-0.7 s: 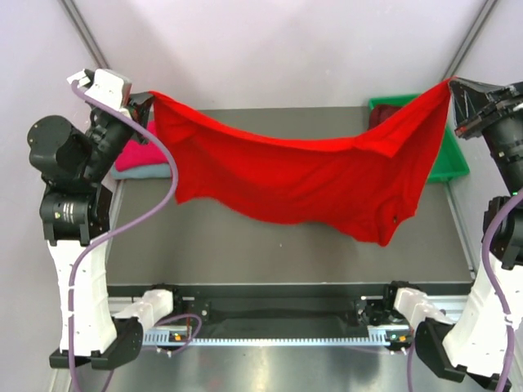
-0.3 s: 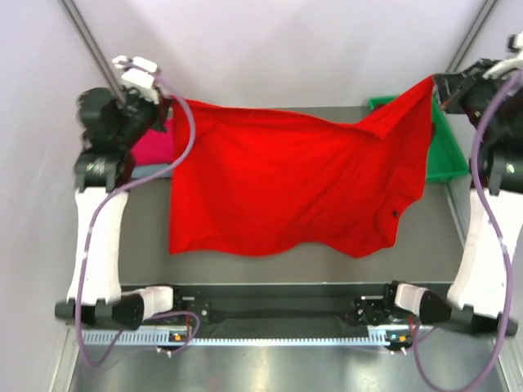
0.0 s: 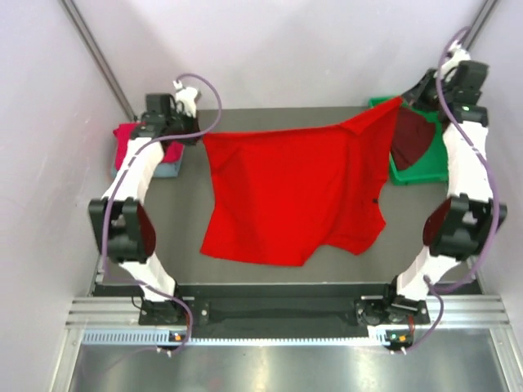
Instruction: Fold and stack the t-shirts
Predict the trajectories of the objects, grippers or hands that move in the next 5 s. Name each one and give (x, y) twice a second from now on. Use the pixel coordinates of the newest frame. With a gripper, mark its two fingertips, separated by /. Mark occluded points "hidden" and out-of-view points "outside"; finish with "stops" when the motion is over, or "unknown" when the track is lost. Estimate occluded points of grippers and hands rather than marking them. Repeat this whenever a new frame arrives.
robot's left gripper: (202, 136)/(202, 136) (222, 138)/(224, 138) (214, 140)/(229, 140) (215, 148)/(227, 146) (219, 152)/(225, 150) (212, 147)/(219, 145) (215, 147)/(218, 147) (215, 147)/(218, 146) (219, 147)/(219, 147) (220, 140)/(220, 140) (215, 138)/(218, 137)
robot's right gripper: (403, 96)/(403, 96) (324, 128)/(324, 128) (331, 120)/(331, 120) stops

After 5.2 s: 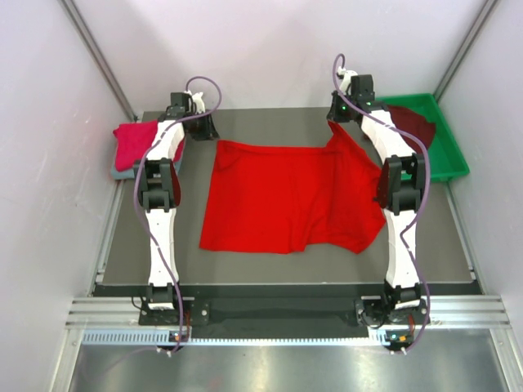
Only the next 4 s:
robot's left gripper: (214, 138)/(218, 137) (216, 143)/(219, 142) (217, 144)/(219, 143) (219, 144)/(219, 144) (217, 132)/(217, 132) (213, 145)/(219, 144) (216, 145)/(218, 145) (219, 146)/(219, 146) (212, 127)/(212, 127)

